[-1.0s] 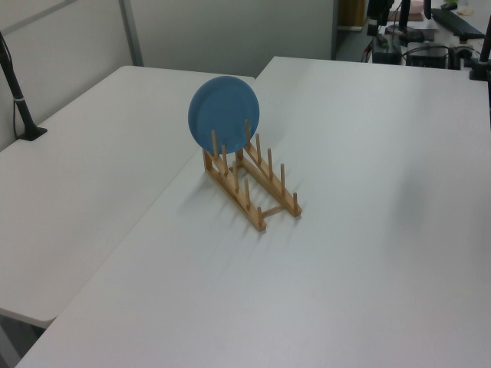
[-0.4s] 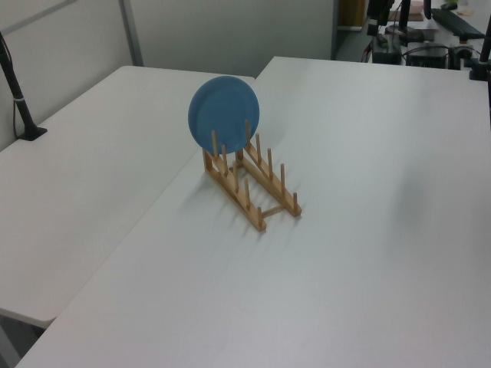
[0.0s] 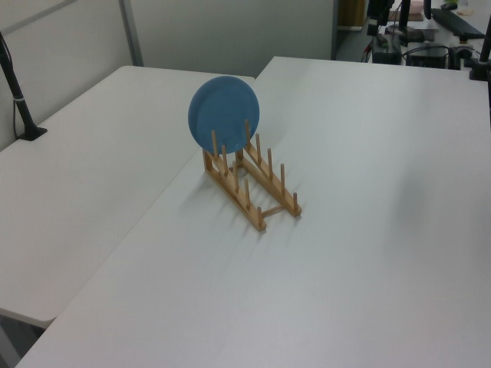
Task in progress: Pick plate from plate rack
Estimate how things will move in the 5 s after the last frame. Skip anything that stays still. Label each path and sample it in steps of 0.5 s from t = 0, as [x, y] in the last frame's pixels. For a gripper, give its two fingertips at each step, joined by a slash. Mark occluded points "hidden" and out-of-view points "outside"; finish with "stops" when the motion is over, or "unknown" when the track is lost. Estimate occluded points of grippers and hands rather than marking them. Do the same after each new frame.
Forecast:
blue plate: [224, 115] [224, 115] [224, 115] [224, 115] [224, 115] [224, 115] [224, 115] [220, 113] [214, 109] [213, 96] [233, 75]
gripper: [382, 25]/[372, 35] [382, 25]/[372, 35] [379, 26]/[374, 37] [352, 31]/[347, 43] [299, 44]/[284, 53] [268, 68]/[251, 75] [255, 83]/[240, 88] [247, 88]/[243, 90] [246, 95]/[246, 96] [245, 83]/[244, 84] [255, 62]/[254, 62]

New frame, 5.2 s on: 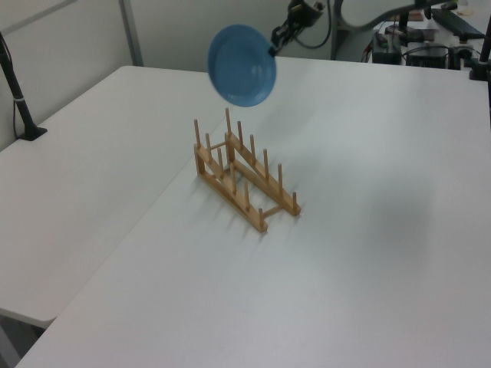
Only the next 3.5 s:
blue plate: [242, 65] [318, 79] [371, 109] [389, 138] [384, 153] stops
gripper: [273, 54]/[272, 54] [335, 56]/[334, 57] [387, 77]/[387, 78] [391, 120]/[391, 121] [383, 131]/[384, 131] [381, 126]/[381, 131] [377, 85]/[373, 97] [385, 49]/[374, 61]

